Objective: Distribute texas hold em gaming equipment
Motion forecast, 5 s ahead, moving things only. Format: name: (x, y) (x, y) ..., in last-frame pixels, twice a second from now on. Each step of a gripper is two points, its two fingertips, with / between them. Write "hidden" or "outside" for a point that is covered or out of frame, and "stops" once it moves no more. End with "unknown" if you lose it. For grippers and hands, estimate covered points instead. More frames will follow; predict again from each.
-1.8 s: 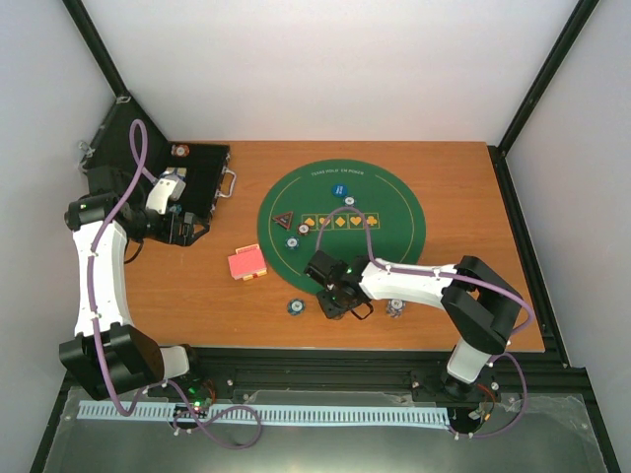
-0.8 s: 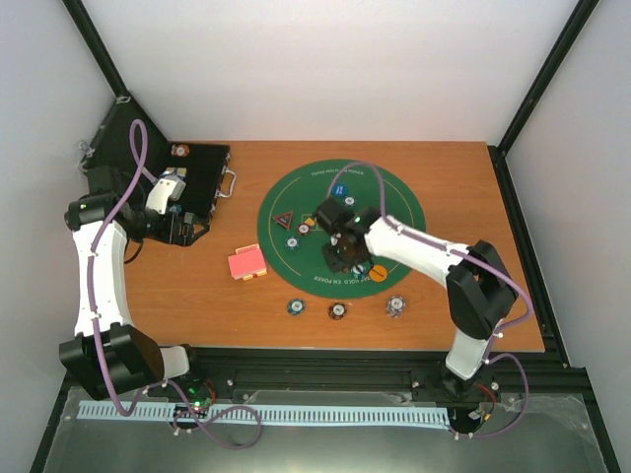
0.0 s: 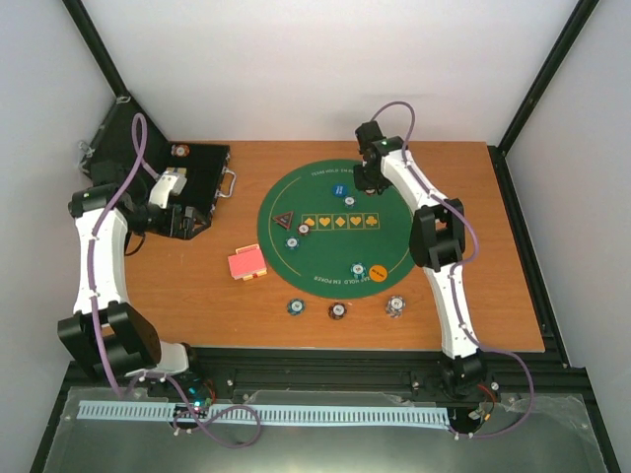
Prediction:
robot's right gripper: (362, 188)/(375, 186) (359, 194)/(371, 193) (352, 192)/(372, 192) (356, 185)/(383, 182) (324, 302)/(354, 287) (323, 318)/(350, 305) (325, 317)/(345, 308) (327, 315)/(343, 308) (329, 314)/(342, 308) (328, 297)/(341, 291) (371, 254)/(385, 251)

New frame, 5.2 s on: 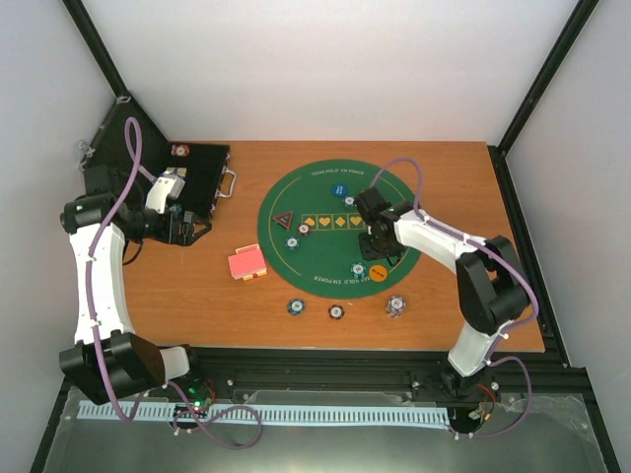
purple and white poker chip: (395, 305) (395, 305) (395, 305) (395, 305) (395, 305) (395, 305) (395, 305) (395, 305) (395, 299) (374, 272) (330, 233)
robot's right gripper: (370, 253)/(384, 251) (365, 257)/(378, 254) (367, 257)/(380, 254) (368, 252)/(393, 249) (376, 290)/(406, 287) (382, 298)/(410, 296) (385, 299)/(407, 298) (389, 300)/(404, 299) (389, 298)/(404, 298) (371, 268)/(387, 267) (313, 221)/(327, 219)

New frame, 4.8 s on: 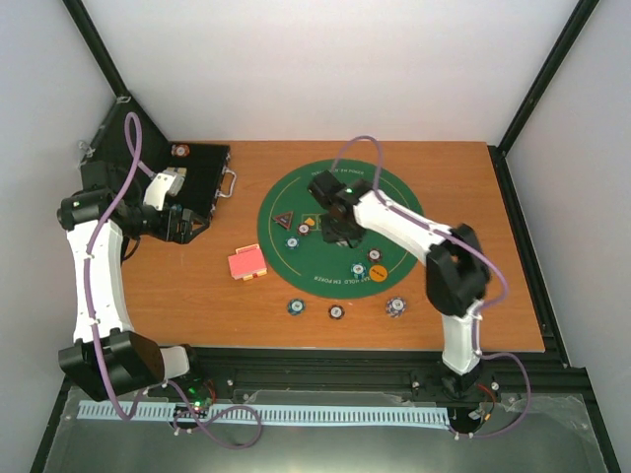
purple and white poker chip: (342, 241) (310, 218) stops
robot's right gripper: (334, 236)/(348, 234) (306, 214)/(319, 212) (305, 215)/(318, 213) (300, 215)/(317, 213) (308, 201)/(331, 198) (364, 267)/(395, 264) (380, 301)/(411, 301) (382, 305)/(407, 305) (387, 306)/(404, 306) (388, 300)/(404, 300) (387, 247)/(403, 248)

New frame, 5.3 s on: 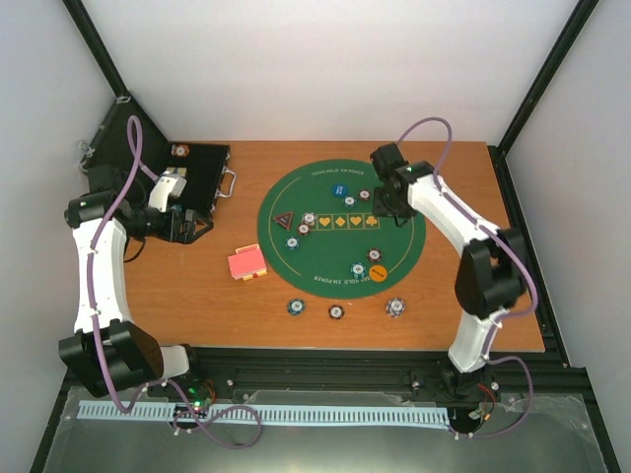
purple and white poker chip: (395, 306) (395, 306) (395, 306) (395, 306) (395, 306) (395, 306) (395, 306) (395, 306) (395, 304) (396, 280) (396, 258)
robot's right gripper: (384, 210)/(399, 211) (379, 189)/(392, 190) (377, 192)/(390, 193) (377, 191)/(394, 192) (380, 248)/(407, 249) (383, 288)/(412, 291) (381, 299)/(406, 301) (385, 303)/(405, 304) (389, 303)/(404, 304) (385, 273)/(400, 274) (393, 252)/(407, 253)

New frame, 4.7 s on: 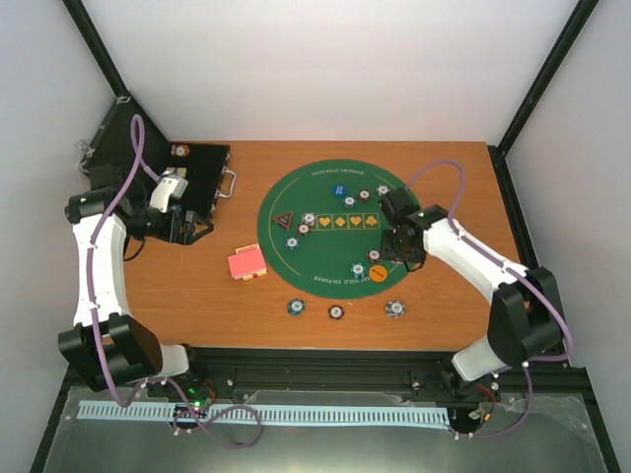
robot's left gripper: (186, 220)/(212, 227) (187, 222)/(212, 230) (195, 233)/(217, 246) (220, 245)/(234, 269) (232, 254)/(238, 284) (234, 250)/(240, 280) (235, 252)/(240, 282) (235, 254)/(240, 283) (235, 256)/(240, 285) (235, 257)/(239, 281) (236, 259)/(238, 278)
robot's right gripper: (390, 253)/(405, 254) (391, 254)/(405, 255) (385, 250)/(404, 252) (372, 224)/(406, 228) (318, 252)/(353, 252) (317, 259)/(351, 259) stops

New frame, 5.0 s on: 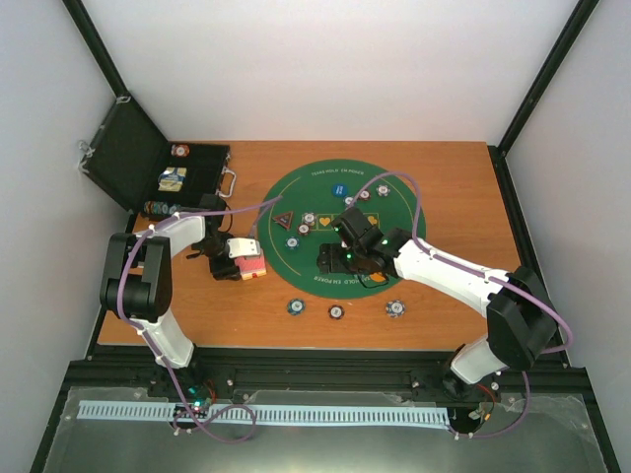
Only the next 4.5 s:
robot's left gripper: (236, 259)/(238, 279) (236, 260)/(239, 280) (237, 262)/(240, 282) (237, 248)/(240, 270) (242, 254)/(243, 277) (244, 256)/(245, 279) (244, 256)/(245, 279) (248, 248)/(248, 286) (251, 260)/(249, 295) (250, 264)/(249, 294)
robot's right gripper: (318, 262)/(349, 263) (311, 262)/(341, 263) (308, 262)/(337, 264) (293, 261)/(319, 267) (276, 252)/(291, 264) (267, 256)/(281, 268) (253, 257)/(259, 263) (255, 264)/(256, 265) (246, 273)/(248, 275) (243, 270)/(245, 272)

